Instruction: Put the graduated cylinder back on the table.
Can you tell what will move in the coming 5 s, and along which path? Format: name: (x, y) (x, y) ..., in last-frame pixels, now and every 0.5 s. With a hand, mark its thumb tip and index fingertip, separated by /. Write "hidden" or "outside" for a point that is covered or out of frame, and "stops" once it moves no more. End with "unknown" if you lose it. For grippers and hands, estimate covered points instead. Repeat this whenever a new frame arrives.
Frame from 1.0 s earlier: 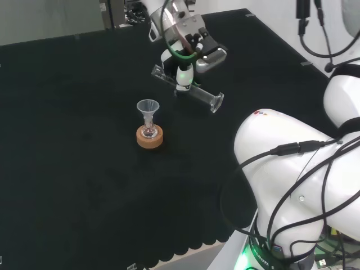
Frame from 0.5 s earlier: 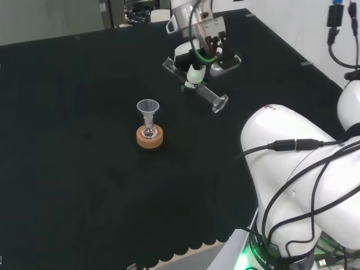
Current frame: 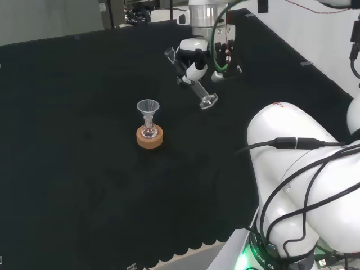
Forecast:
clear graduated cylinder: (190, 78) (186, 75) (185, 75) (179, 79) (175, 82) stops
white robot hand: (181, 82)/(179, 70) (177, 78)/(177, 67) (177, 76)/(178, 65) (171, 81)/(173, 70) (168, 84)/(170, 74) (167, 85)/(169, 75) (166, 86)/(168, 76) (164, 87)/(167, 76) (165, 86)/(167, 76) (165, 85)/(165, 76) (165, 84)/(165, 73)

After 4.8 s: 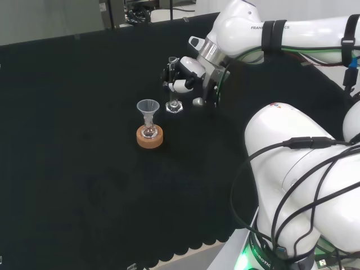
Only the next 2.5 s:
white robot hand: (165, 84)/(164, 75) (165, 82)/(166, 68) (165, 80)/(167, 62) (170, 74)/(174, 51) (183, 57)/(189, 32) (190, 44)/(199, 17)

